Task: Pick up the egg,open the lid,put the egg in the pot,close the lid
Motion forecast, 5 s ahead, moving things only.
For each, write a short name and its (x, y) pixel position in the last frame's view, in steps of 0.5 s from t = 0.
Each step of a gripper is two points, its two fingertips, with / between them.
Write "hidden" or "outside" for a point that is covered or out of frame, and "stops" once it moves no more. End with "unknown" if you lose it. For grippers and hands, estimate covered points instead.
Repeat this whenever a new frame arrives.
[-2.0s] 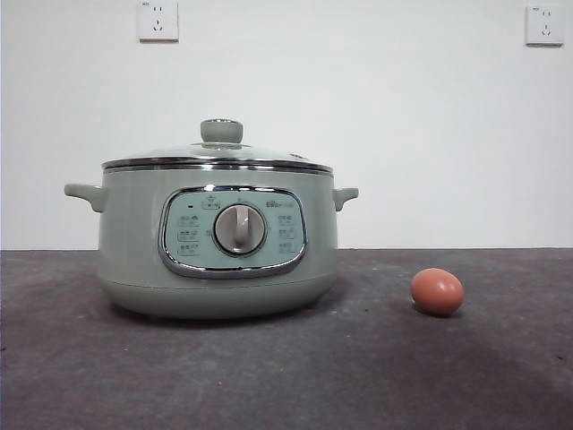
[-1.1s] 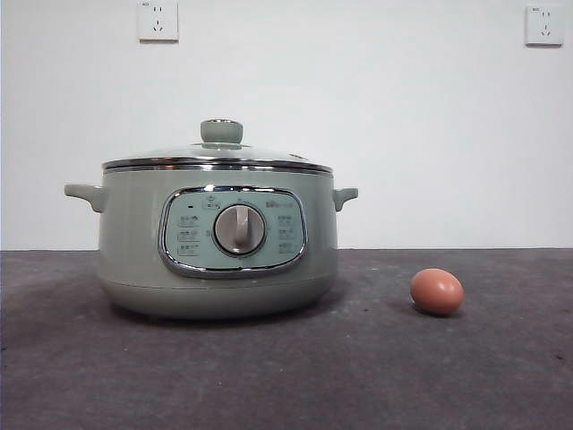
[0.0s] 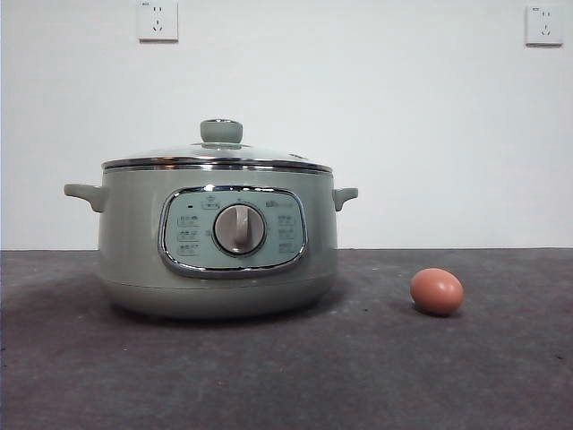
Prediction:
glass pot lid with knob: (218, 152) (218, 152) (218, 152) (218, 152) (218, 152) (189, 75) (85, 3) hidden hidden hidden hidden
brown egg: (437, 291) (437, 291) (437, 291) (437, 291) (437, 291) (437, 291) (437, 291) (440, 291) (428, 241) (373, 87) (252, 144)
left gripper: outside (133, 25)/(188, 3) (194, 122)/(248, 105) (201, 145)/(251, 138) (206, 141)/(247, 137) (172, 55)/(220, 46) outside outside outside outside outside
right gripper: outside outside outside outside outside (516, 30)/(571, 49) (407, 211)/(485, 226) (407, 288)/(476, 291) (404, 249)/(449, 250) (351, 91)/(391, 98) (232, 147)/(269, 151)

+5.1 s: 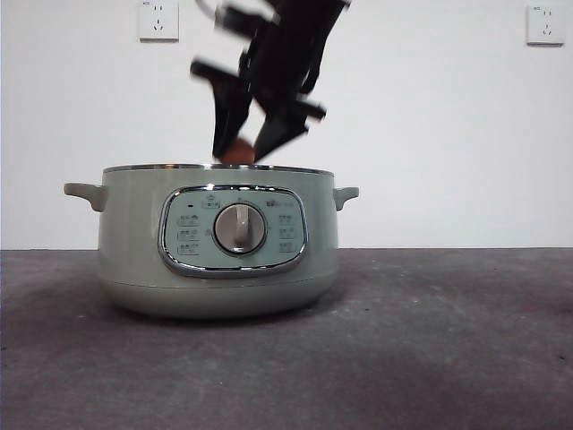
glass pot lid with knob: hidden hidden hidden hidden hidden (164, 50) (206, 119) (217, 144) (220, 147) (219, 151) (218, 152)
left gripper: outside outside outside outside outside outside (194, 101)/(237, 96) (205, 131)/(247, 127) (208, 135)/(249, 132) (208, 138)/(249, 136) (207, 139)/(248, 137)
right gripper: (217, 158)/(252, 162) (206, 231)/(248, 236) (204, 208)/(255, 217) (200, 95)/(267, 117) outside outside outside outside outside outside outside

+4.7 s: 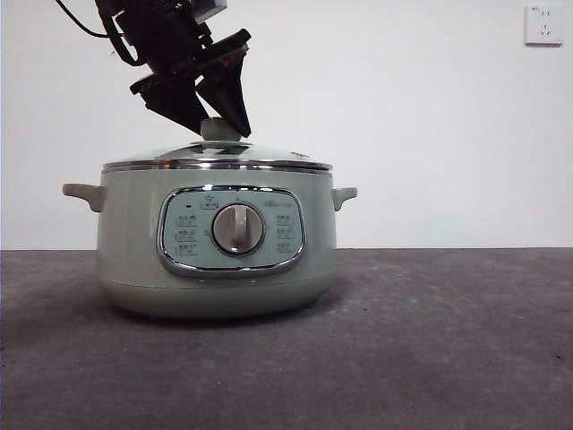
left gripper: (208, 138)/(248, 136) (207, 140)/(247, 138) (203, 101)/(249, 82) outside outside outside outside outside outside outside outside

